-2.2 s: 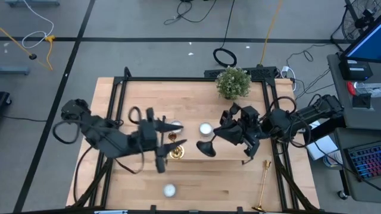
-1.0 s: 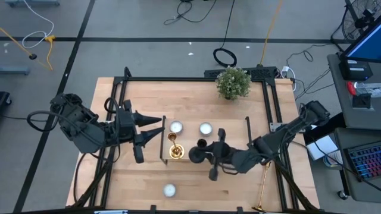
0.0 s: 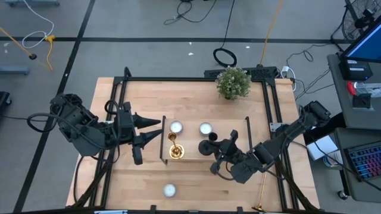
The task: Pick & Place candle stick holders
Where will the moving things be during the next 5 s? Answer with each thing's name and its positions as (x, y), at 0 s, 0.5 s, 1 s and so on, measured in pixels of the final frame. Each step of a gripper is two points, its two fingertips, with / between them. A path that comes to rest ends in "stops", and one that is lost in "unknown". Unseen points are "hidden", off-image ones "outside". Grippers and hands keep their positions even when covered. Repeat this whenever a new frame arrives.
robot's right gripper: (206, 142)/(206, 141) (204, 145)/(204, 145) (205, 144)/(205, 144) (203, 146)/(204, 145) (203, 147)/(203, 147) (204, 147)/(204, 147) (204, 147)/(204, 147) (203, 149)/(205, 146) (202, 150)/(205, 144) (201, 151)/(205, 143) (203, 148)/(207, 140)

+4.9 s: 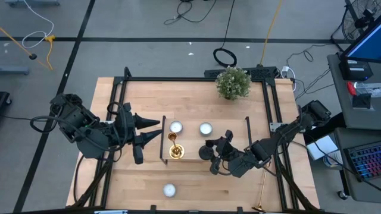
robot's right gripper: (202, 149)/(206, 141) (209, 146)/(213, 138) (209, 150)/(212, 142) (210, 155)/(212, 147) (216, 154)/(217, 149) (216, 155)/(216, 155) (215, 157)/(215, 157) (214, 155)/(214, 155) (211, 155)/(211, 155) (209, 155)/(209, 155) (208, 154)/(208, 154)

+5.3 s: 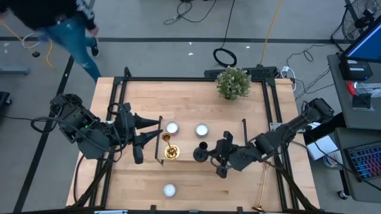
robot's right gripper: (207, 154)/(207, 154) (207, 159)/(207, 159) (202, 164)/(202, 164) (201, 162)/(201, 162) (201, 159)/(201, 159) (202, 158)/(202, 158) (203, 156)/(203, 156) (203, 156)/(203, 156) (204, 155)/(204, 155) (206, 156)/(206, 156) (216, 160)/(216, 160)

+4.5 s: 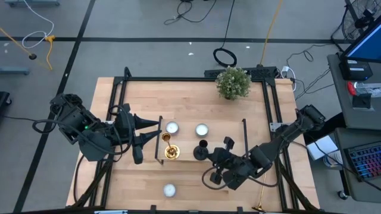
robot's left gripper: (159, 123)/(162, 130) (156, 120)/(159, 128) (145, 150)/(147, 156) (166, 204)/(168, 210) outside (162, 204)/(162, 204) (169, 211)/(169, 211) outside (165, 197)/(177, 205) (161, 187)/(175, 194) (161, 187)/(175, 194)
robot's right gripper: (206, 156)/(206, 156) (216, 160)/(216, 160) (226, 160)/(226, 160) (232, 167)/(232, 167) stops

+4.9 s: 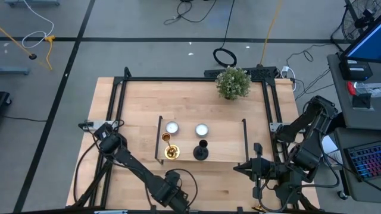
white tealight candle: hidden hidden hidden (168, 189) (201, 147) (236, 108) (257, 90) stops
robot's left gripper: (162, 187)/(175, 194) (161, 187)/(174, 194) (163, 188)/(174, 193) (161, 195)/(172, 200) (175, 189)/(180, 190) (180, 189)/(180, 190) (183, 199)/(183, 200) (193, 203)/(193, 204) (182, 130)/(182, 131) (172, 79)/(172, 79) (174, 69)/(175, 69)
robot's right gripper: (234, 169)/(234, 169) (234, 169)/(234, 169) (234, 169)/(234, 169) (234, 172)/(234, 172) (233, 176)/(233, 174) (232, 179)/(232, 171) (232, 179)/(232, 171) (236, 175)/(235, 167) (234, 162)/(232, 154) (222, 110)/(224, 103) (237, 79)/(241, 76)

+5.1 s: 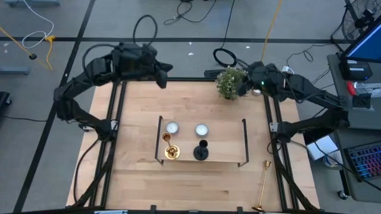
robot's left gripper: (173, 66)/(173, 67) (173, 63)/(173, 63) (172, 64)/(172, 64) (171, 67)/(171, 67) (171, 67)/(171, 67) (170, 69)/(170, 69) (171, 71)/(171, 71) (173, 75)/(173, 76) (173, 75)/(173, 76) (173, 77)/(173, 78) (171, 79)/(171, 80)
robot's right gripper: (240, 75)/(245, 72) (255, 70)/(261, 68) (265, 64)/(270, 63) (260, 71)/(265, 71) (260, 78)/(263, 77) (260, 75)/(261, 75) (260, 76)/(261, 76) (258, 83)/(260, 82) (262, 92)/(262, 92) (254, 81)/(254, 81) (267, 81)/(267, 81)

